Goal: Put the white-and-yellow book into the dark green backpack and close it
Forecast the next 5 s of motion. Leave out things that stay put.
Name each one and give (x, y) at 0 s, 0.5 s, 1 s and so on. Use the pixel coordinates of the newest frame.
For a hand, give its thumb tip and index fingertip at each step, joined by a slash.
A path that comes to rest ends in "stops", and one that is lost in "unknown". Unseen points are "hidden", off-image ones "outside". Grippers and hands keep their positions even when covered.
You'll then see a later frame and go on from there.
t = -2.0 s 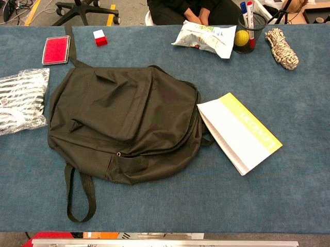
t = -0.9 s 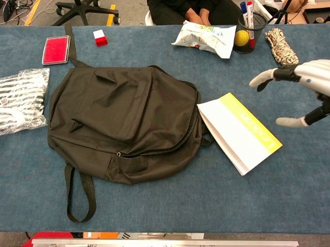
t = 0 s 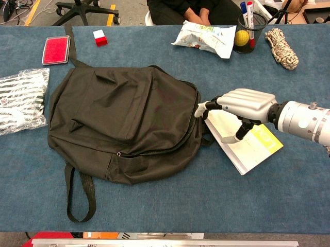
white-and-yellow book: (240, 133) (256, 128) (265, 126) (265, 126) (265, 126) (265, 126) (265, 126) (261, 123) (253, 117) (249, 110) (249, 107)
right robot hand: (222, 140)/(196, 115) (239, 125)/(217, 100) (263, 105)/(244, 78) (292, 132)/(259, 100) (305, 147)/(265, 109) (303, 154)/(262, 119) (295, 154)/(255, 119) (281, 154)/(241, 120) (261, 149)/(223, 113) (246, 139)/(213, 99) (260, 134)/(229, 92)

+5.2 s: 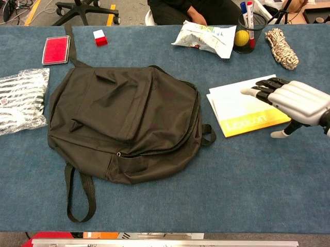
white-and-yellow book: (249, 107) (249, 107) (249, 107) (249, 107) (249, 107) (246, 105) (238, 96) (232, 86) (238, 82) (248, 75) (264, 59)
right robot hand: (272, 135)/(242, 92) (280, 136)/(250, 97) (271, 127)/(245, 94) (272, 127)/(246, 94) (274, 128)/(248, 96) (270, 123)/(247, 93) (264, 108)/(246, 91) (256, 94)/(247, 88) (259, 87)/(254, 81) (270, 71)/(265, 64) (292, 46)/(287, 38)

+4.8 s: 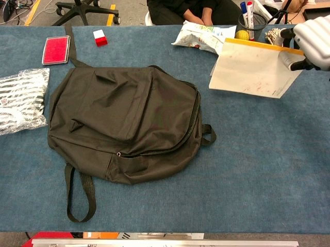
white-and-yellow book: (256, 68) (275, 45) (279, 43) (280, 42) (282, 46) (285, 47) (287, 46) (291, 46) (293, 45) (291, 45) (287, 45)
left robot hand: outside (41, 115)/(66, 95) (88, 140)/(120, 127) (119, 138)/(151, 130) (127, 144)/(161, 142) (139, 146)/(170, 148) (146, 147)/(174, 149) (150, 148)/(175, 151) (154, 144)/(176, 148) (151, 129)/(166, 130) (141, 118)/(148, 116)
right robot hand: (282, 55)/(277, 46) (307, 34)/(303, 25) (314, 31)/(310, 22) (316, 30)/(312, 21) (318, 29)/(313, 21) (322, 28)/(316, 21) (326, 28)/(320, 21) (329, 28)/(324, 21) (329, 29)/(326, 21) (329, 28)/(325, 21) (328, 27)/(322, 20)

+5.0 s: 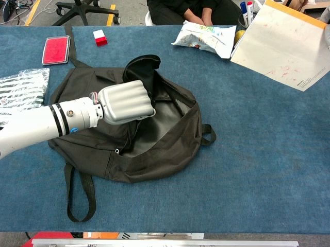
white-and-yellow book: (287, 45) (279, 45) (255, 49) (218, 55) (187, 66) (175, 79) (178, 89) (164, 90) (145, 95) (143, 97) (133, 106)
dark green backpack: (125, 121) (125, 116) (124, 110) stops
left robot hand: (141, 118)/(148, 116) (127, 107)/(134, 104) (108, 94)/(116, 90) (104, 95)/(112, 90) (104, 94)/(112, 89) (103, 94)/(111, 88) (104, 95)/(112, 90) (108, 96)/(116, 91) stops
right robot hand: (328, 27)/(322, 20) (320, 29)/(314, 21) (292, 35)/(286, 27) (256, 45)/(251, 37) (225, 61)/(222, 54) (210, 74)/(207, 68) (208, 82)/(206, 76) (193, 84)/(191, 78) (173, 88)/(172, 82) (171, 91)/(170, 86) (158, 102)/(157, 97)

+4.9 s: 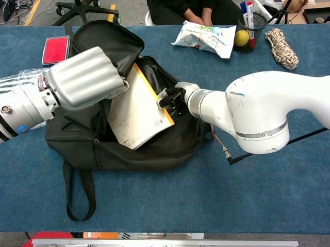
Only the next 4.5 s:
white-and-yellow book: (134, 106) (126, 107) (131, 109) (131, 109) (131, 109) (131, 109) hidden hidden hidden hidden
dark green backpack: (123, 108) (123, 108) (123, 108) (123, 109) (124, 111) (123, 112) (124, 121) stops
left robot hand: (110, 97)/(119, 92) (107, 96)/(115, 91) (106, 97)/(114, 92) (108, 99)/(117, 94) (109, 96)/(129, 90) (99, 94)/(136, 78) (107, 110)/(156, 83) (74, 91)/(112, 53) (14, 76)/(33, 34) outside
right robot hand: (159, 102)/(158, 97) (151, 102)/(151, 97) (162, 93)/(160, 81) (204, 68)/(199, 50) (251, 53)/(243, 31) (283, 46)/(271, 22) (288, 45)/(279, 22) (299, 52)/(288, 29) outside outside

